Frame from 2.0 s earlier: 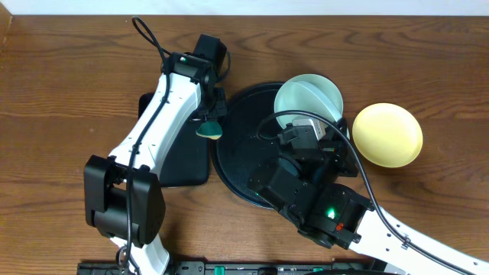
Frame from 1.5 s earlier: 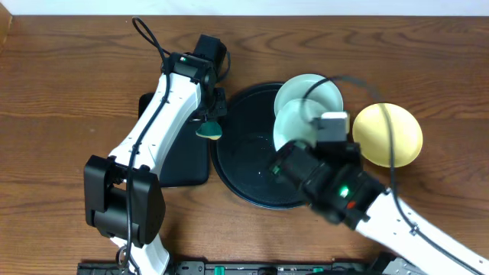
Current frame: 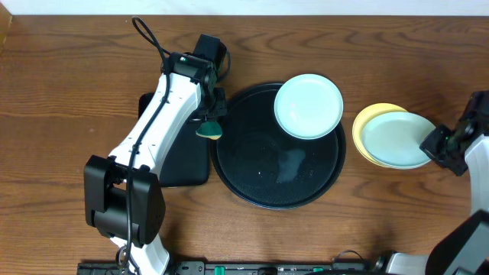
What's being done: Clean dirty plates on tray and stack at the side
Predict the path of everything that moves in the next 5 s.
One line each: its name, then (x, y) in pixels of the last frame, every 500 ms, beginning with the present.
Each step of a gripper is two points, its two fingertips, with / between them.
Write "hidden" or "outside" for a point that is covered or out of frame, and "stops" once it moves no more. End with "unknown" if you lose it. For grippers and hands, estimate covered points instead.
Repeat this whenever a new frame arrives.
mint green plate: (398, 139) (387, 134) stops
mint green plate: (309, 106) (309, 106) (309, 106) (309, 106) (309, 106) (297, 118) (286, 131) (277, 141) stops
green and yellow sponge: (209, 126) (209, 126) (209, 125) (210, 125) (210, 125) (218, 125) (226, 126) (236, 129) (253, 143) (265, 146) (266, 138)
robot's left gripper: (211, 116)/(213, 116) (211, 116)/(213, 115) (211, 115)/(213, 115) (211, 114)/(214, 114) (212, 114)/(214, 114) (212, 113)/(214, 113) (213, 112)/(215, 111) (243, 115)/(245, 115) (264, 138)/(266, 138) (280, 147)/(282, 147) (266, 125)/(268, 126)
robot's right gripper: (434, 155)/(434, 155) (419, 149)/(426, 155) (383, 103)/(395, 106) (343, 89)/(356, 88) (340, 106)/(344, 105) (331, 109)/(331, 109) (311, 135)/(311, 135) (309, 142)/(309, 142) stops

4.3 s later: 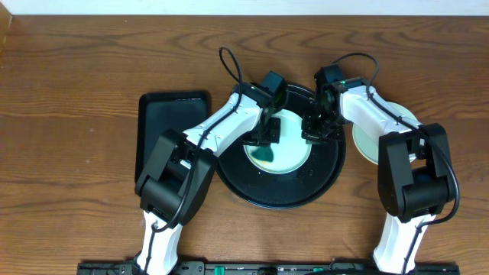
mint green plate: (277, 141) (277, 141) (277, 141) (276, 141) (274, 141) (274, 141) (274, 141) (275, 140) (280, 133) (286, 122) (292, 111)
green and yellow sponge: (264, 150) (267, 140) (264, 137) (259, 136) (254, 135) (266, 146) (253, 135) (218, 111) (201, 102) (198, 102) (195, 102)
robot's left gripper: (268, 144)/(270, 145) (278, 136)/(280, 136) (255, 134)/(257, 135) (277, 145)/(278, 146) (257, 124)/(259, 124) (268, 151)/(269, 152) (268, 132)/(270, 132) (219, 98)/(221, 98) (196, 89)/(198, 89) stops
robot's right gripper: (308, 142)/(308, 142) (308, 142)/(308, 142) (307, 142)/(307, 142) (306, 141)/(306, 141) (306, 141)/(306, 141) (305, 141)/(305, 141) (305, 141)/(305, 141) (305, 141)/(305, 141) (311, 127)/(311, 127) (314, 115)/(314, 115) (313, 109)/(313, 109)

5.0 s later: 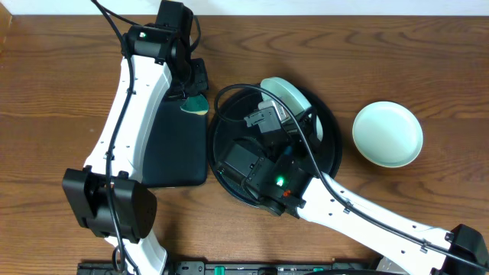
mint green plate: (292, 111) (318, 111) (344, 112) (365, 118) (381, 128) (390, 134) stops
green and yellow sponge: (195, 102) (195, 102) (195, 102) (194, 103) (193, 105) (185, 112) (168, 128) (166, 139) stops
robot's left gripper: (196, 89)/(198, 89) (196, 89)/(198, 89) (196, 90)/(198, 89) (196, 91)/(198, 90) (196, 91)/(198, 90) (184, 96)/(186, 95) (162, 114)/(164, 114) (157, 131)/(178, 127) (155, 109)/(182, 103) stops
robot's right gripper: (313, 109)/(313, 109) (320, 118)/(320, 118) (351, 119)/(351, 119) (430, 135)/(430, 135) (427, 147)/(432, 151) (412, 135)/(425, 146) (385, 119)/(406, 130) (382, 125)/(404, 135) (395, 120)/(422, 132) (405, 142)/(452, 156) (409, 143)/(460, 151)

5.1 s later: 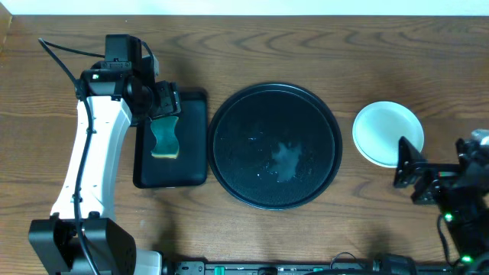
robot's left gripper: (156, 108)/(184, 102) (156, 108)/(184, 102) (156, 108)/(184, 102) (156, 108)/(184, 102) (153, 108)/(182, 102) (125, 95)/(160, 92) (139, 143)/(171, 143) (147, 154)/(179, 158) stops
robot's right gripper: (404, 138)/(457, 141) (357, 151)/(399, 145) (348, 161)/(387, 154) stops

